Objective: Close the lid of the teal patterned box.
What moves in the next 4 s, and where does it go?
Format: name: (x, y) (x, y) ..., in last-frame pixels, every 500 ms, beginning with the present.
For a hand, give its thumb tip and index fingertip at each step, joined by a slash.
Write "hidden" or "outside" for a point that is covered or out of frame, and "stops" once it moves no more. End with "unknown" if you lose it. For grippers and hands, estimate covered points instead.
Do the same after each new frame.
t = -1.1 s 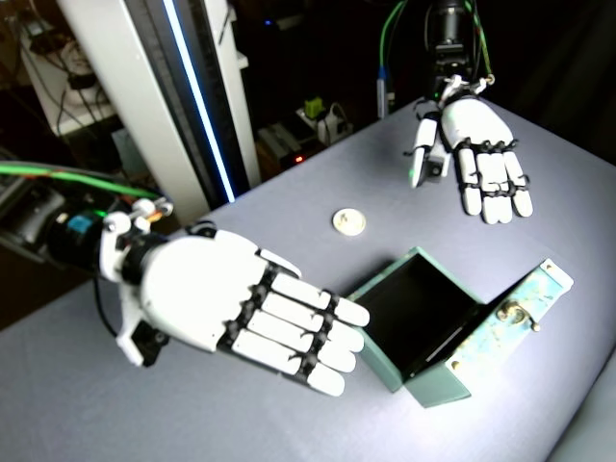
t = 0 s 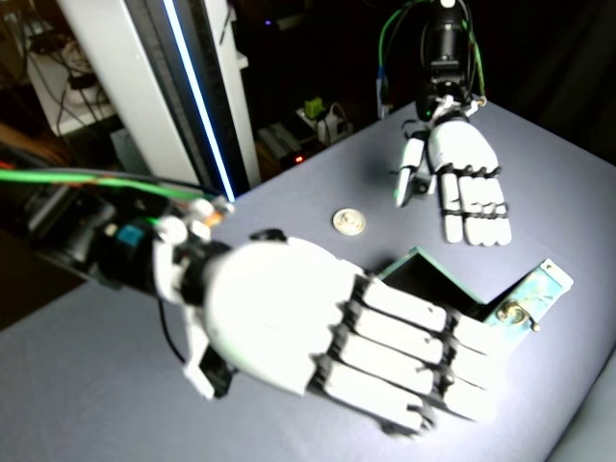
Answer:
teal patterned box: (450, 326) (450, 326) (448, 320) (439, 309) (430, 299) (423, 294) (420, 292) (417, 292) (415, 293)
left robot hand: (373, 292)/(500, 345) (411, 317)/(525, 387) (430, 322)/(518, 384) (410, 296)/(478, 338) (382, 273)/(443, 311) (359, 262)/(409, 301) (337, 256)/(379, 300) (294, 239)/(338, 277) (250, 222)/(297, 254)
right robot hand: (399, 203)/(453, 239) (395, 210)/(444, 248) (391, 214)/(438, 255) (391, 214)/(439, 254) (394, 213)/(442, 247) (392, 206)/(436, 240) (385, 197)/(423, 236) (401, 177)/(448, 198) (417, 156)/(474, 160)

